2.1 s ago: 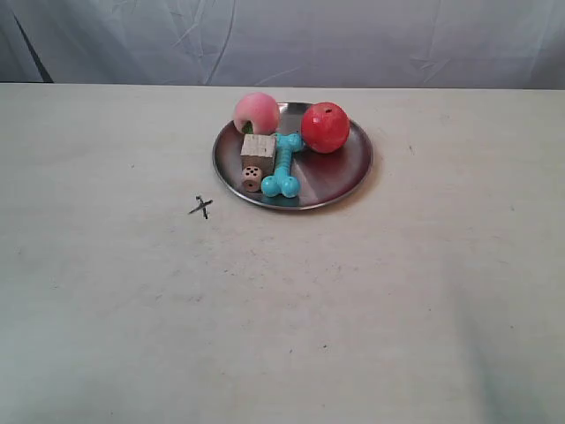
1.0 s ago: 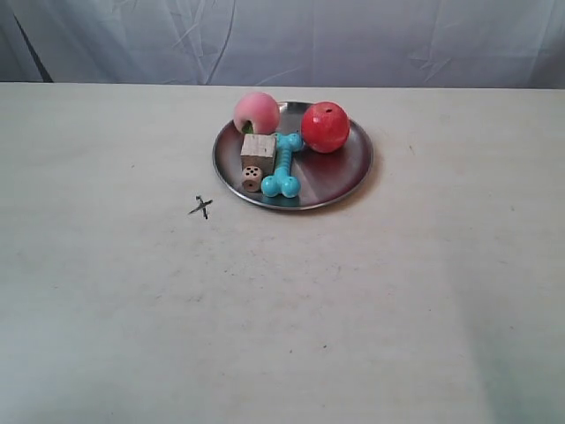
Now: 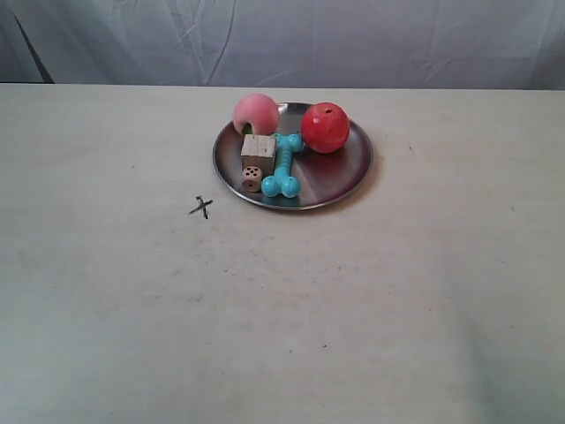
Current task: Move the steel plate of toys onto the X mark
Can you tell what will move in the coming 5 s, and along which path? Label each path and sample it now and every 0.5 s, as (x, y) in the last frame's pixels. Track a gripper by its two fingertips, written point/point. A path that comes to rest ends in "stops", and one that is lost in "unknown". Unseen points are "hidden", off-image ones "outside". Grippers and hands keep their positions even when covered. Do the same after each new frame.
robot's left gripper: outside outside outside outside (162, 57)/(162, 57) (211, 134)/(211, 134) (194, 137)/(200, 135) (196, 158)/(211, 150) (204, 157)/(218, 148) (223, 159)/(234, 153) (224, 160)/(226, 159)
robot's right gripper: outside outside outside (512, 82)/(512, 82) (405, 115)/(405, 115) (398, 91)/(398, 91) (386, 130)/(386, 130) (370, 150)/(376, 150) (363, 146)/(385, 149) (353, 166)/(367, 172) (359, 172)/(363, 173)

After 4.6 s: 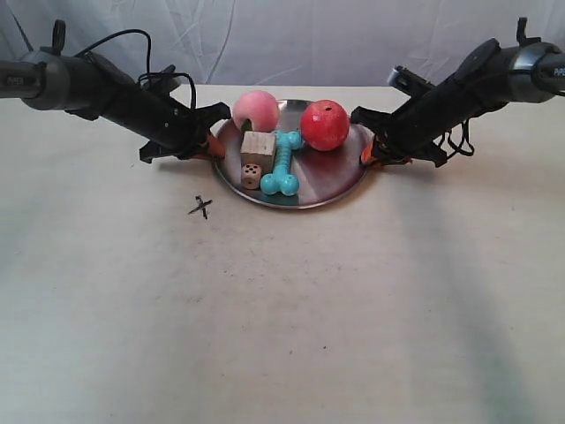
round steel plate of toys: (292, 154) (284, 159) (276, 164) (234, 169) (194, 207) (187, 225) stops
robot's left gripper: (224, 158)/(230, 155) (222, 162)/(224, 160) (204, 173)/(206, 172) (159, 169)/(162, 167) (98, 223)/(103, 221) (101, 241)/(106, 239) (93, 243)/(106, 238) (66, 223)/(90, 215) (77, 98)/(78, 98) outside outside
robot's right gripper: (359, 169)/(364, 171) (358, 173)/(362, 175) (352, 178)/(356, 180) (319, 180)/(322, 181) (271, 202)/(275, 203) (276, 227)/(279, 228) (257, 227)/(281, 230) (268, 224)/(290, 224) (291, 139)/(291, 139) (398, 50)/(399, 50) (462, 105)/(462, 104)

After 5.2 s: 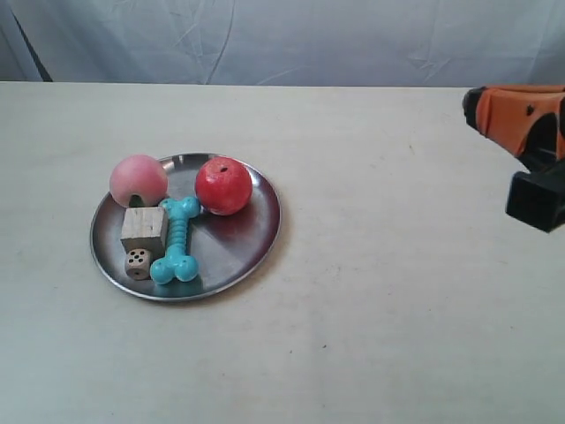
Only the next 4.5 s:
robot's right gripper: (477, 105)/(478, 105) outside outside outside stops

